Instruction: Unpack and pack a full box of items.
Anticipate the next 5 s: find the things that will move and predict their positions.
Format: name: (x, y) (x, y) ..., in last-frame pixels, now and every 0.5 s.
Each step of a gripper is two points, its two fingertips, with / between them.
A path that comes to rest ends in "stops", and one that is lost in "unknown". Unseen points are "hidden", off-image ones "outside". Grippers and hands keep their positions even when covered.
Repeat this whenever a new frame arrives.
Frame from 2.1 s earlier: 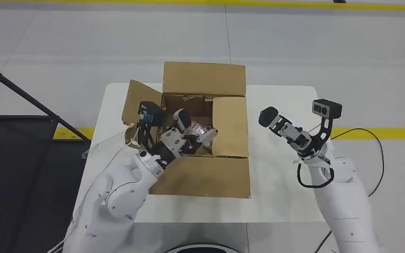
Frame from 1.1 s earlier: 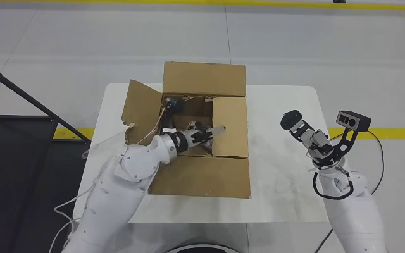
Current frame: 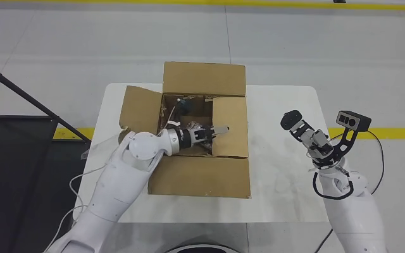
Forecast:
robot's left gripper: (211, 134)/(228, 127) (214, 134)/(226, 126) (218, 128)/(230, 123) (239, 124)/(261, 123) (250, 123)/(277, 120) (253, 128)/(284, 124) (257, 124)/(286, 120) (198, 100)/(216, 98) (138, 111)/(132, 111) (135, 109)/(128, 107) (93, 101)/(66, 88)
robot's right gripper: (319, 134)/(284, 114) (319, 134)/(284, 114) (319, 134)/(284, 114) (320, 133)/(285, 114) (365, 142)/(328, 122) (361, 145)/(330, 129) (356, 138)/(328, 123) (309, 114)/(304, 101) (242, 100)/(257, 91) (230, 111)/(248, 96) (189, 133)/(218, 110)

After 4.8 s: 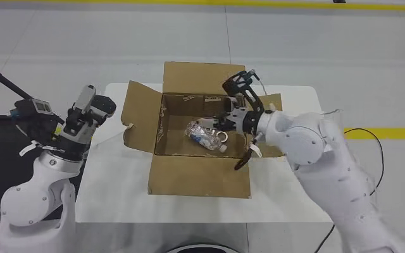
clear plastic bottle: (205, 136) (205, 136) (205, 136) (201, 134) (196, 133) (198, 129) (200, 126) (203, 123) (214, 114) (250, 106) (313, 109)
robot's left gripper: (107, 100)/(88, 88) (89, 102)/(56, 92) stops
robot's right gripper: (197, 124)/(226, 104) (189, 139)/(218, 118) (188, 142)/(216, 122) (190, 142)/(210, 128) (193, 133)/(198, 129) (187, 126)/(192, 122) (201, 121)/(207, 116) (200, 121)/(206, 116) (209, 113)/(215, 108) (239, 103)/(246, 99) (315, 99)/(322, 100)

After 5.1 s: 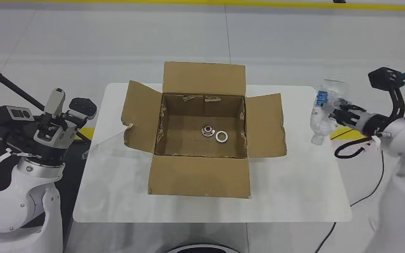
clear plastic bottle: (327, 111) (318, 116) (313, 117) (302, 120) (296, 122) (294, 122) (296, 123) (302, 124) hidden hidden (303, 124)
robot's right gripper: (323, 104)/(330, 105) (318, 109)/(323, 111) (310, 112)/(316, 114) (299, 117)/(304, 119) (291, 118)/(300, 121) (294, 105)/(318, 111) (284, 98)/(322, 87) (273, 97)/(315, 82) (239, 121)/(273, 86) (212, 134)/(229, 97) (208, 142)/(220, 112)

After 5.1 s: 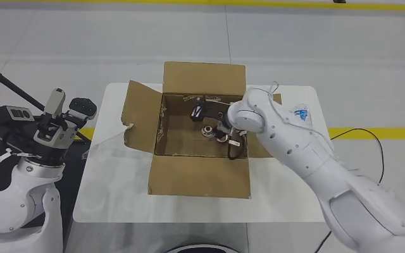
metal ring: (221, 137) (221, 137) (221, 137) (221, 137) (226, 133) (234, 125) (243, 117) (285, 129) (311, 147) (313, 159) (310, 157)
robot's right gripper: (209, 141)/(220, 115) (217, 140)/(224, 124) (219, 137)/(225, 126) (220, 136)/(223, 130) (222, 133)/(222, 133) (206, 115)/(206, 114) (217, 112)/(217, 111) (299, 122)/(300, 122) (319, 155)/(320, 155) (317, 160)/(317, 160) (309, 157)/(319, 159)

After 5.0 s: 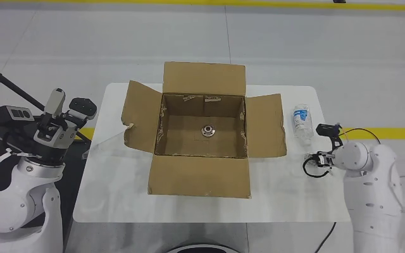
metal flange: (208, 131) (208, 131) (208, 131) (208, 131) hidden (208, 131) (208, 131) (208, 131) (206, 131) (198, 124) (187, 115)
robot's left gripper: (89, 102)/(56, 92) (89, 102)/(56, 92) (89, 102)/(56, 91) (80, 107)/(48, 92) stops
robot's right gripper: (309, 157)/(319, 159) (313, 144)/(338, 146) (261, 111)/(304, 86) (199, 126)/(223, 91) (192, 141)/(211, 114) (201, 138)/(214, 122) (202, 135)/(212, 123) (202, 136)/(210, 126) (203, 134)/(207, 129) (192, 125)/(195, 120) (186, 118)/(189, 113)

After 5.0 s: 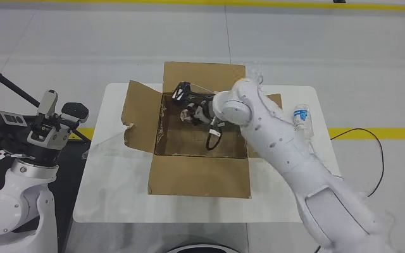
metal flange: (187, 115) (235, 112) (293, 127) (299, 149) (289, 157) stops
robot's right gripper: (186, 118)/(189, 113) (226, 117)/(231, 112) (299, 125)/(307, 123) (296, 150)/(302, 149) (286, 156)/(292, 155) (284, 157)/(291, 156) (284, 149)/(313, 145) (284, 123)/(318, 115) (258, 126)/(285, 117) (249, 125)/(276, 114) (269, 129)/(303, 116)

